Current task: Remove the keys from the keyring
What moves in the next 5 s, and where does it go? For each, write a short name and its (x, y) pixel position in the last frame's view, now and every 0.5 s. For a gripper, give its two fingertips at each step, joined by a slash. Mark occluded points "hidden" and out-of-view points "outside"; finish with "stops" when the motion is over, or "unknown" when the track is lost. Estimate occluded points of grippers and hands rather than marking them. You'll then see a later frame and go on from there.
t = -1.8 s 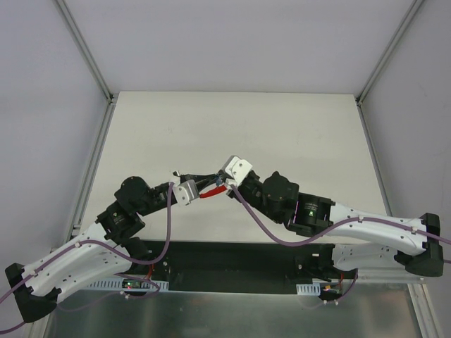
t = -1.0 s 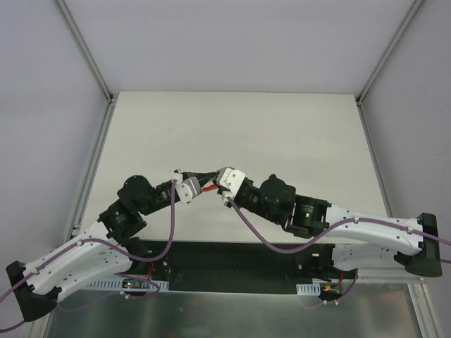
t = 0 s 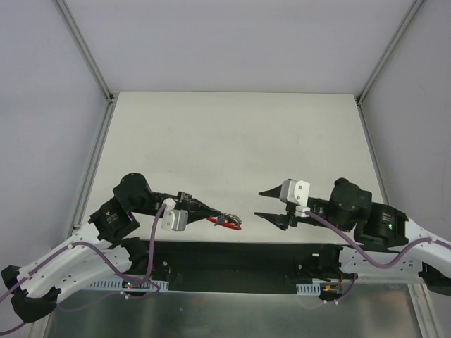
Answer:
metal keyring holder with red handle: (217, 219) (216, 214) (214, 201) (209, 180) (205, 174) (204, 172) stops
key with blue head: (218, 221) (223, 215) (223, 204) (217, 188) (216, 181) (216, 179) (218, 178) (218, 176) (218, 175) hidden hidden
robot's left gripper: (222, 213)/(222, 213) (225, 213)/(225, 213) (222, 199)/(222, 199) (216, 179)/(216, 179) (212, 175)/(212, 175) (212, 172)/(212, 172) (212, 171)/(212, 171) stops
robot's right gripper: (253, 212)/(257, 195) (238, 226)/(241, 206) (228, 210)/(234, 195) (231, 188)/(237, 177) (213, 183)/(218, 177) (212, 181)/(217, 174) (211, 176)/(216, 171) (210, 174)/(215, 169) (214, 170)/(214, 170) stops

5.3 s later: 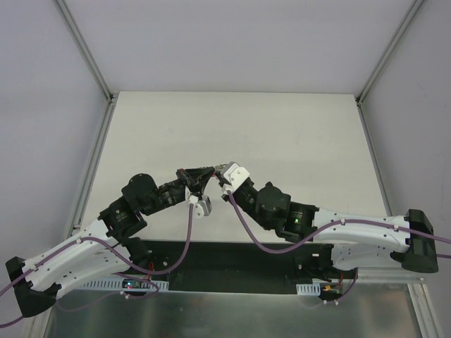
metal keyring holder with red handle: (207, 170) (207, 170) (206, 171) (206, 170) (205, 169) (207, 168) (209, 170) (210, 172) (212, 175) (215, 178) (214, 180)
key with blue head: hidden hidden hidden hidden (214, 170) (216, 171) (218, 174) (218, 176) (217, 182) (216, 187) (216, 187)
robot's left gripper: (213, 167)/(213, 167) (213, 167)/(213, 167) (212, 168)/(212, 168) (210, 167)/(210, 167) (209, 165)/(209, 165) (210, 165)/(210, 165) (210, 167)/(210, 167) (210, 172)/(210, 172) (212, 173)/(212, 173) (214, 174)/(214, 174) (215, 178)/(215, 178)
robot's right gripper: (216, 173)/(216, 173) (214, 174)/(214, 174) (212, 175)/(212, 175) (210, 174)/(210, 174) (208, 172)/(208, 172) (210, 172)/(210, 172) (209, 174)/(209, 174) (209, 178)/(209, 178) (207, 188)/(211, 179) (217, 221)/(222, 200) (236, 190)/(243, 174)

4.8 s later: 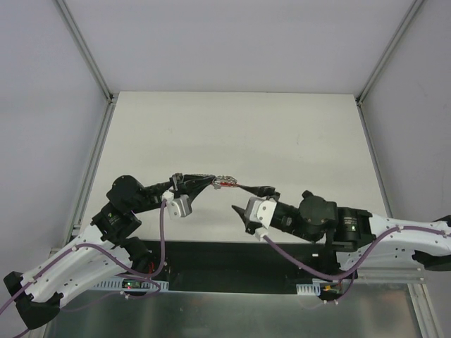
metal keyring holder with red handle: (214, 180) (214, 182) (214, 183) (220, 180) (219, 174) (216, 174) (214, 174) (213, 171) (214, 169) stops
robot's left gripper: (215, 177)/(215, 177) (215, 180)/(215, 180) (215, 182)/(215, 182) (209, 171)/(213, 183) (198, 171)/(204, 190) (209, 180)/(214, 193) (210, 173)/(215, 185) (214, 168)/(219, 179) (216, 170)/(220, 180) stops
robot's right gripper: (231, 206)/(237, 188) (224, 187)/(229, 171) (217, 187)/(219, 178) (223, 182)/(224, 180) (226, 178)/(227, 175) (224, 178)/(225, 176) (219, 179)/(220, 177) (219, 174)/(220, 172) (221, 174)/(222, 172) stops

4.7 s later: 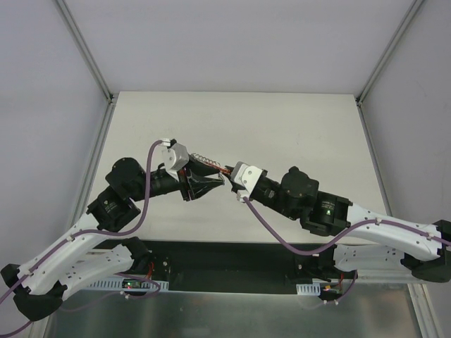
metal keyring holder with red handle: (215, 165) (215, 167) (220, 169) (223, 169) (219, 171) (218, 169) (220, 172) (229, 178) (229, 187) (228, 193) (228, 188)
robot's right gripper: (223, 170)/(224, 168) (223, 171)/(224, 169) (230, 173)/(231, 171) (229, 174)/(230, 171) (226, 176)/(227, 173) (225, 174)/(226, 172) (223, 184)/(226, 176) (233, 197)/(239, 176) (245, 185)/(250, 171) (233, 185)/(238, 175) (228, 182)/(231, 177)

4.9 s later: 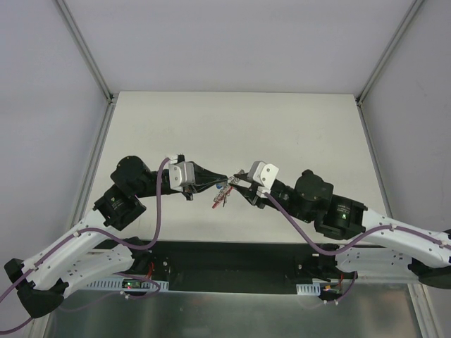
metal keyring holder with red handle: (228, 189) (227, 186) (228, 184) (233, 185) (235, 193) (232, 195) (234, 184) (242, 175) (236, 182) stops
key with blue head: (221, 184) (225, 181) (228, 180) (231, 186) (232, 196) (230, 198) (234, 190) (240, 180) (234, 184) (233, 184) (230, 181)
robot's left gripper: (227, 176)/(227, 176) (227, 176)/(227, 176) (224, 172)/(224, 172) (225, 172)/(225, 172) (220, 174)/(223, 192) (216, 184)/(217, 202) (210, 162)/(216, 176) (214, 157)/(217, 170) (223, 166)/(225, 178) (231, 171)/(232, 180) (235, 175)/(235, 175)
robot's right gripper: (229, 183)/(233, 177) (229, 178)/(229, 178) (234, 176)/(234, 176) (234, 179)/(234, 179) (238, 189)/(238, 189) (229, 200)/(229, 200) (239, 171)/(239, 171) (241, 171)/(241, 171) (236, 177)/(236, 177) stops

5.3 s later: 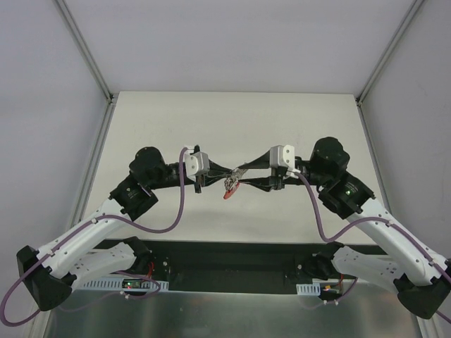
metal keyring holder with red handle: (233, 182) (233, 174) (231, 178) (230, 180) (229, 184) (230, 183) (228, 183) (232, 180) (234, 182) (225, 180) (223, 172)
robot's left gripper: (232, 171)/(232, 171) (228, 171)/(228, 171) (227, 173)/(227, 173) (227, 175)/(227, 175) (227, 175)/(227, 175) (226, 175)/(226, 175) (225, 175)/(225, 175) (227, 174)/(227, 174) (227, 172)/(227, 172) (225, 172)/(225, 172) (216, 159)/(216, 159)
robot's right gripper: (238, 180)/(238, 169) (243, 166)/(245, 155) (236, 171)/(237, 161) (231, 176)/(230, 168) (229, 175)/(229, 175) (230, 176)/(230, 176) (230, 175)/(230, 175) (229, 173)/(229, 173) (229, 171)/(229, 171) (232, 176)/(235, 165) (226, 158)/(231, 146)

